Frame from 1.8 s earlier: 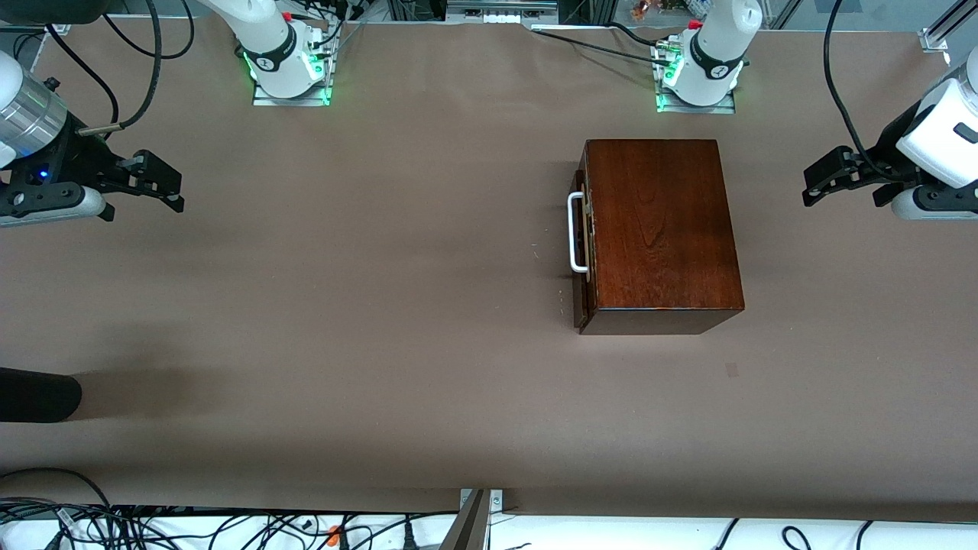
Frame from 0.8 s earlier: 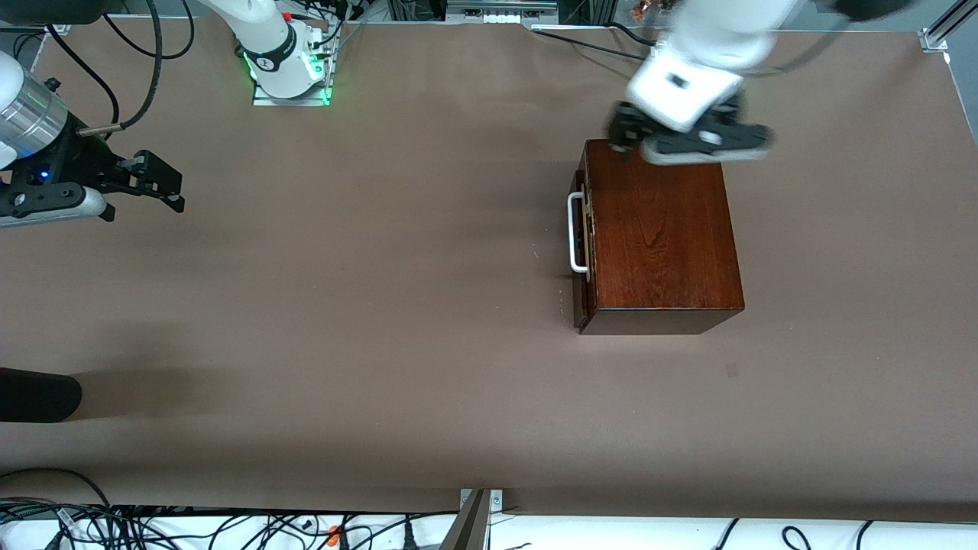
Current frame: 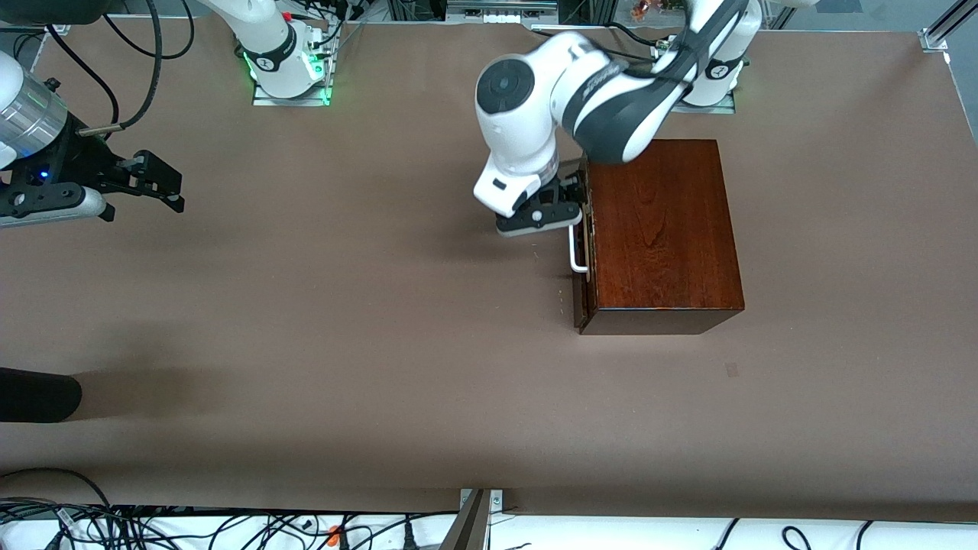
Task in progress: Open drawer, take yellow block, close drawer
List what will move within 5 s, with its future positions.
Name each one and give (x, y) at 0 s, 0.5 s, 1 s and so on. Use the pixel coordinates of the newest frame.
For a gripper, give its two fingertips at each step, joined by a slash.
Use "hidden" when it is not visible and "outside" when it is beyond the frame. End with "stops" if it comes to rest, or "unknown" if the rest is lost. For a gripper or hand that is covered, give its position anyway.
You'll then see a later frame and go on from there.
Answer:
wooden drawer with white handle: (636, 234) (636, 234) (636, 234) (624, 234) (608, 234) (591, 234) (569, 235) (555, 236) stops
yellow block: hidden hidden hidden (590, 215) (582, 216) (566, 217) (544, 218) (529, 219) (527, 220) hidden (527, 220)
robot's left gripper: (518, 217)/(565, 208) (528, 227)/(572, 220) (534, 231)/(576, 224) (521, 230)/(563, 225) (501, 229)/(542, 224) (481, 229)/(523, 224) (463, 230)/(504, 224) (446, 233)/(488, 228) (462, 233)/(508, 227) (593, 242)/(649, 235) (727, 256)/(787, 249)
robot's right gripper: (115, 215)/(179, 208) (115, 215)/(179, 208) (114, 215)/(178, 208) (114, 215)/(178, 208) (113, 216)/(177, 208) (111, 216)/(175, 208) (111, 216)/(174, 208) (110, 216)/(174, 208) (110, 216)/(173, 209) (108, 218)/(172, 211) (131, 236)/(191, 230)

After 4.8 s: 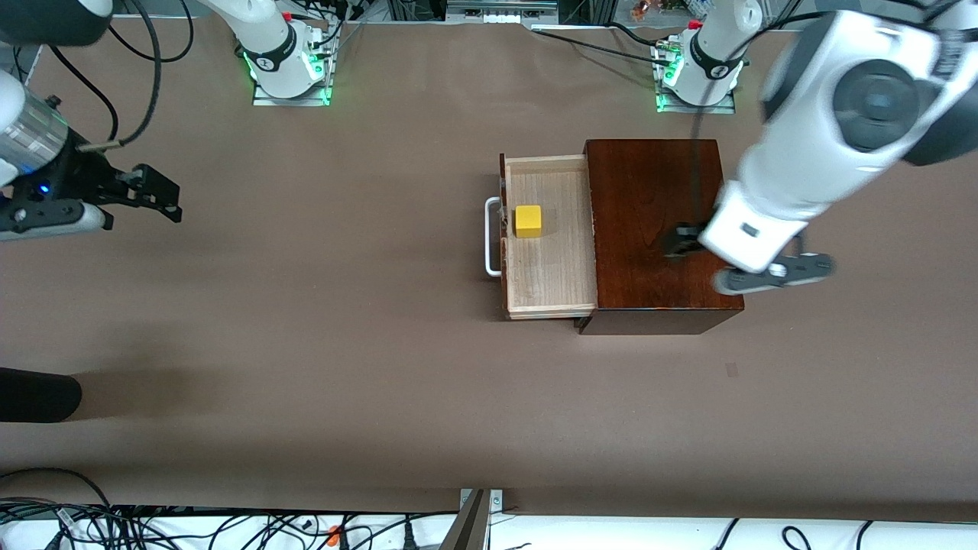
robot's left gripper: (674, 255)/(732, 246) (765, 254)/(824, 248) (806, 224)/(867, 223) (788, 196)/(851, 199) (797, 195)/(860, 201) (798, 195)/(861, 202) (798, 198)/(861, 205) (798, 201)/(861, 208) (797, 206)/(860, 212) stops
robot's right gripper: (115, 225)/(177, 218) (140, 244)/(199, 236) (165, 251)/(223, 232) (350, 231)/(393, 195) (482, 224)/(504, 184) (526, 240)/(537, 202) (526, 245)/(534, 208) (522, 242)/(530, 205) (521, 234)/(527, 197) (524, 234)/(529, 197) (526, 240)/(530, 208)

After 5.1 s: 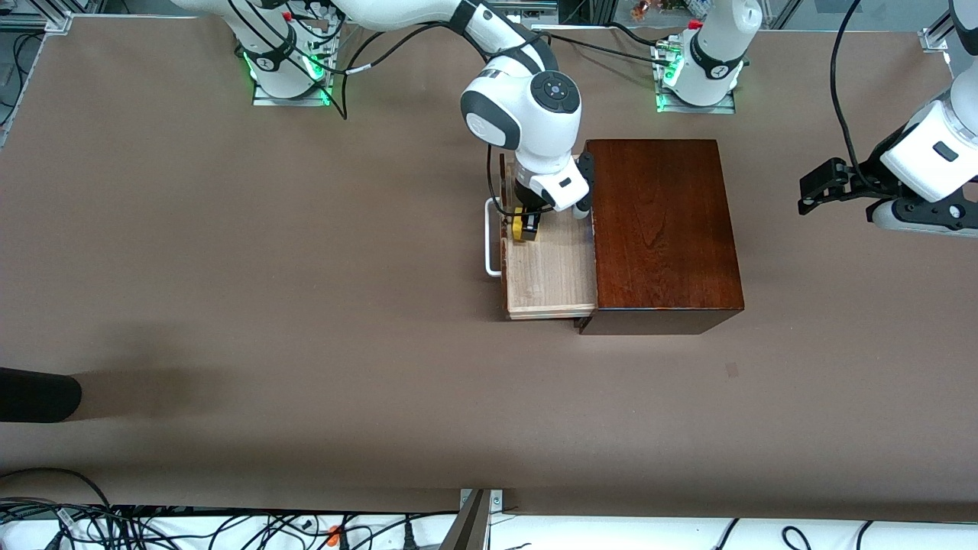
yellow block: (524, 225) (526, 223) (490, 212) (363, 243) (241, 273) (184, 284) (221, 287) (251, 288) (263, 286) (267, 290) (267, 296)
robot's left gripper: (802, 208)/(866, 215) (802, 208)/(866, 215) (802, 208)/(866, 215) (794, 206)/(858, 215) (701, 167)/(765, 192) (557, 108)/(606, 148) (470, 108)/(491, 152) (466, 156)/(464, 197) (477, 183)/(473, 221) (483, 194)/(480, 233) (490, 199)/(487, 238)
robot's right gripper: (526, 239)/(529, 214) (530, 232)/(534, 210) (484, 221)/(493, 196) (381, 253)/(402, 226) (223, 283)/(254, 258) (168, 292)/(198, 273) (208, 295)/(236, 287) (240, 292)/(265, 287) (251, 291)/(275, 286) (242, 294)/(278, 287) (201, 282)/(249, 272)

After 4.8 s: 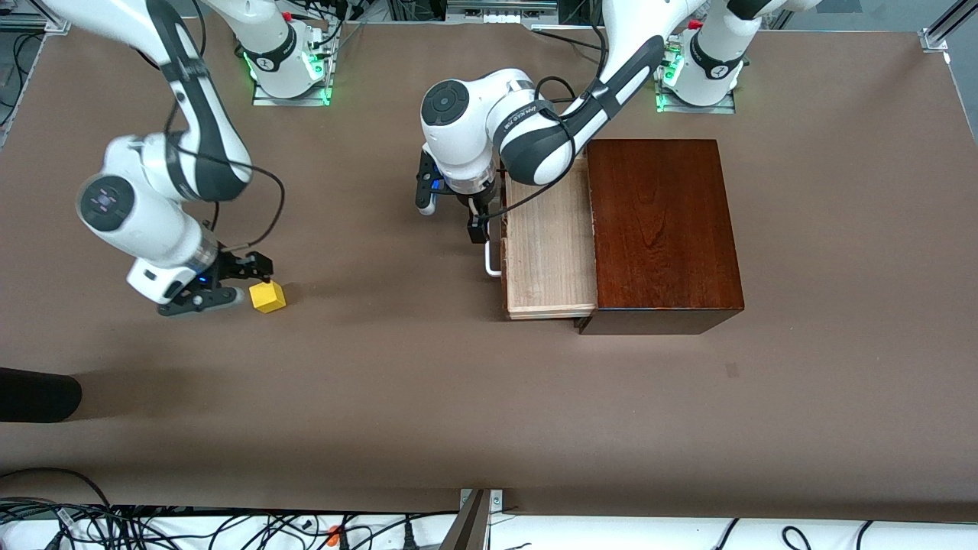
wooden drawer with white handle: (555, 237) (555, 237) (558, 234) (572, 234) (586, 235) (606, 235) (628, 234) stops
robot's left gripper: (488, 199)/(485, 238) (496, 197)/(494, 236) (501, 194)/(500, 234) (508, 196)/(508, 236) (528, 201)/(530, 241) (544, 202)/(547, 242) (571, 202)/(577, 244) (579, 204)/(584, 245) (542, 196)/(547, 235) (504, 167)/(533, 196) (580, 168)/(642, 175)
robot's right gripper: (220, 288)/(264, 279) (161, 239)/(215, 229) (138, 211)/(194, 200) (109, 207)/(167, 198) (88, 206)/(148, 198) (99, 211)/(163, 201) stops

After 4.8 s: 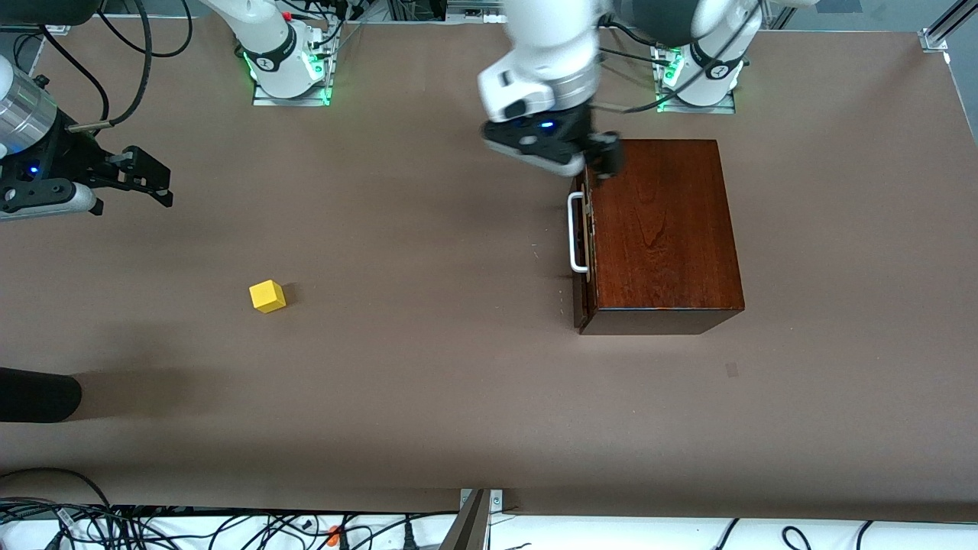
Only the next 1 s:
robot's left gripper: (548, 164)/(601, 181) (661, 182)/(727, 176) (794, 184)/(861, 184)

